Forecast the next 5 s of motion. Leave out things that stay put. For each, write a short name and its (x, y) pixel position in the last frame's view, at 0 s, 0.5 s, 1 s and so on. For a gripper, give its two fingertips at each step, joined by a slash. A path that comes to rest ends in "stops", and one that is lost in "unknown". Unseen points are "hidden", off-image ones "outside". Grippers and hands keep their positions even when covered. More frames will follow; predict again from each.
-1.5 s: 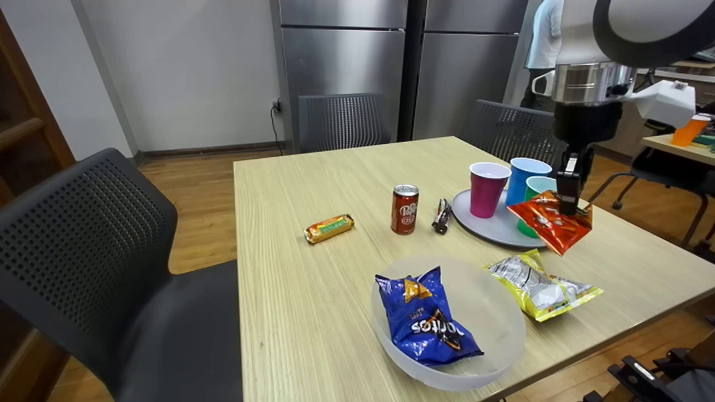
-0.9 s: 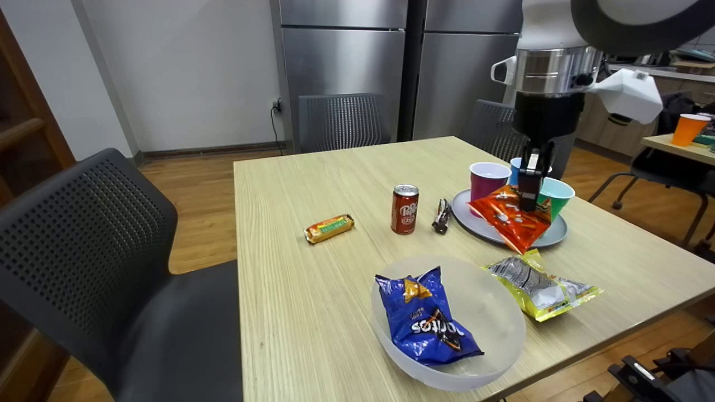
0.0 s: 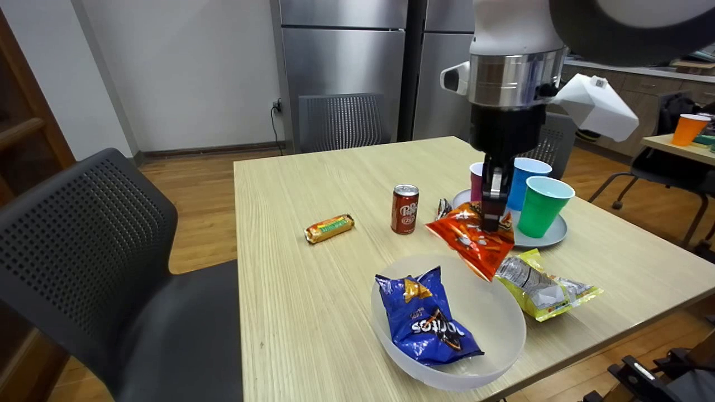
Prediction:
orange chip bag: (474, 238) (468, 263) (463, 287) (460, 299) (456, 301) stops
gripper: (489, 227)/(489, 227) (483, 262)/(483, 262) (476, 284)/(476, 284) (470, 293)/(470, 294) (467, 284)/(468, 299) (460, 239)/(459, 273) (478, 208)/(466, 236) (507, 200)/(491, 219) (521, 200)/(504, 218) (524, 200)/(507, 217) (541, 205)/(524, 218)

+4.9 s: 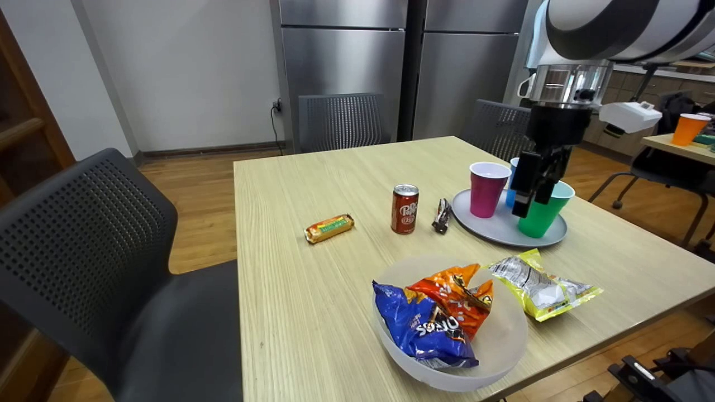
yellow and silver chip bag: (541, 287) (541, 287) (541, 287) (541, 287) (542, 288) (541, 289) (539, 287) (527, 272) (507, 247) (490, 229) (473, 224)
gripper: (539, 203)/(522, 217) (547, 224)/(529, 237) (551, 241)/(528, 254) (554, 254)/(524, 265) (555, 269)/(525, 279) (545, 278)/(534, 282) (539, 279)/(539, 279) (533, 266)/(533, 266) (516, 238)/(516, 238) (499, 220)/(499, 220) (485, 212)/(485, 212)

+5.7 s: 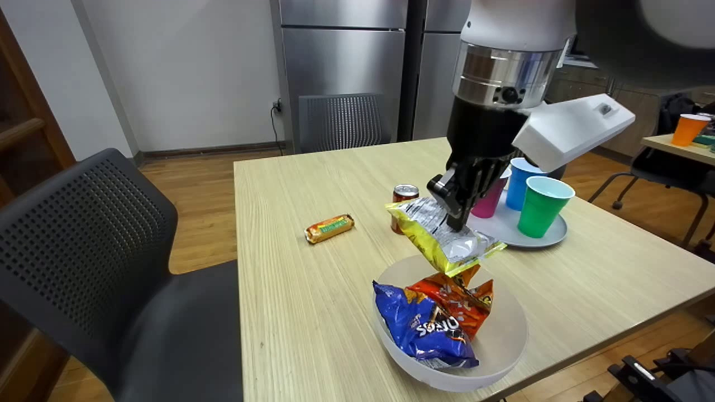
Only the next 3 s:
yellow and silver chip bag: (444, 234) (446, 267) (448, 299) (449, 313) stops
gripper: (454, 226)/(454, 226) (439, 254)/(439, 254) (455, 287)/(454, 287) (468, 304)/(460, 312) (476, 286)/(447, 318) (476, 260)/(438, 297) (481, 219)/(446, 244)

